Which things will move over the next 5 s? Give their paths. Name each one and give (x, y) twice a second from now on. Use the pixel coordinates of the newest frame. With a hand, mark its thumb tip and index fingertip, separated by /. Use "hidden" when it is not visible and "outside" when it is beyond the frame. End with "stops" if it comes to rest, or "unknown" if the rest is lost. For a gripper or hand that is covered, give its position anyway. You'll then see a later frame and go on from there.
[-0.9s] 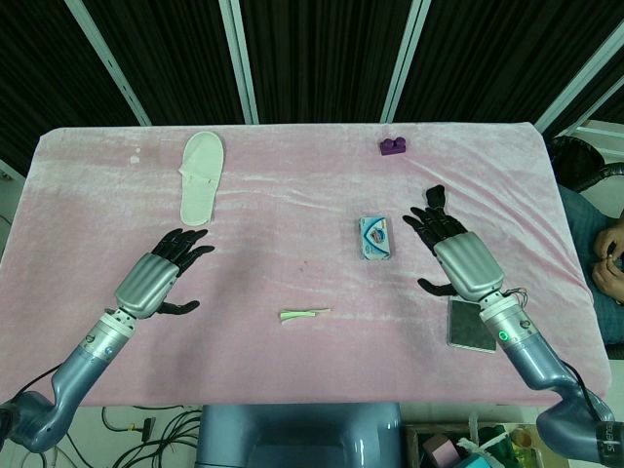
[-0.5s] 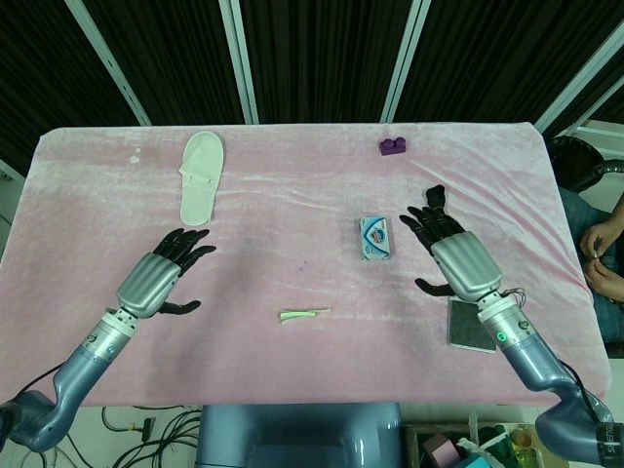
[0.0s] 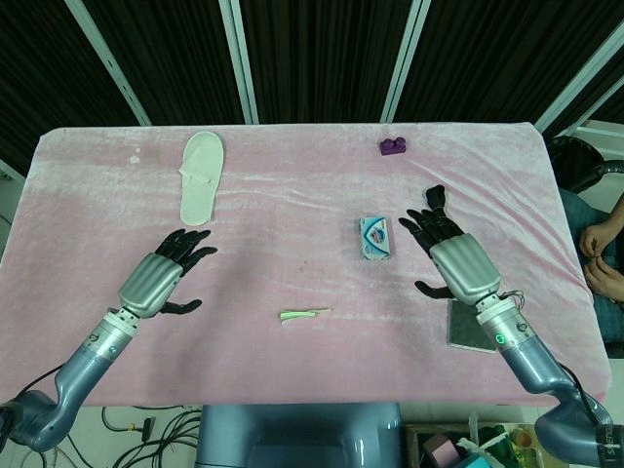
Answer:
green onion stalk: (297, 315) (297, 315) (297, 315) (297, 315) (297, 315) (297, 315) (297, 315) (295, 318) (298, 305) (297, 278) (303, 267)
thin withered onion leaf: (318, 311) (318, 311) (318, 311) (318, 311) (318, 311) (318, 311) (318, 310) (316, 318) (319, 307) (318, 282) (325, 270)
left robot hand: (201, 302)/(216, 250) (227, 327)/(244, 283) (282, 338)/(299, 300) (289, 329)/(301, 301) (289, 325)/(297, 306) (288, 323)/(293, 310) (287, 317)/(290, 312) (288, 315)/(291, 311) (290, 303)/(293, 299) (288, 275)/(290, 271) (293, 263)/(295, 259)
right robot hand: (415, 283)/(400, 219) (419, 285)/(403, 221) (422, 285)/(406, 221) (432, 286)/(417, 223) (437, 288)/(422, 226) (439, 289)/(425, 227) (440, 289)/(425, 227) (439, 291)/(424, 229) (434, 291)/(418, 228) (408, 294)/(387, 231) (371, 299)/(349, 244)

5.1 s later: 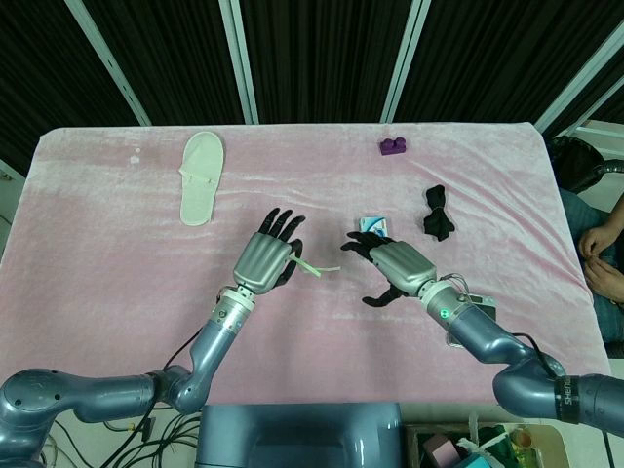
green onion stalk: (304, 265) (306, 269) (307, 270) (309, 272) (309, 273) (298, 268) (279, 268) (275, 278) (276, 284) stops
thin withered onion leaf: (327, 269) (328, 273) (329, 274) (330, 277) (332, 278) (353, 271) (373, 274) (368, 292) (368, 299) stops
left robot hand: (294, 261)/(296, 257) (295, 264)/(298, 260) (296, 265)/(298, 262) (298, 268)/(300, 264) (299, 270)/(301, 266) (287, 266)/(290, 262) (269, 265)/(271, 261) (266, 275)/(268, 271) (266, 286)/(274, 264) (239, 285)/(251, 233) (202, 272)/(209, 216)
right robot hand: (364, 299)/(341, 248) (341, 294)/(327, 260) (335, 290)/(328, 270) (333, 283)/(331, 275) (336, 279)/(337, 275) (355, 272)/(356, 268) (373, 276)/(373, 272) (368, 295)/(367, 288) (376, 302)/(368, 272) (412, 286)/(402, 224) (450, 268)/(448, 201)

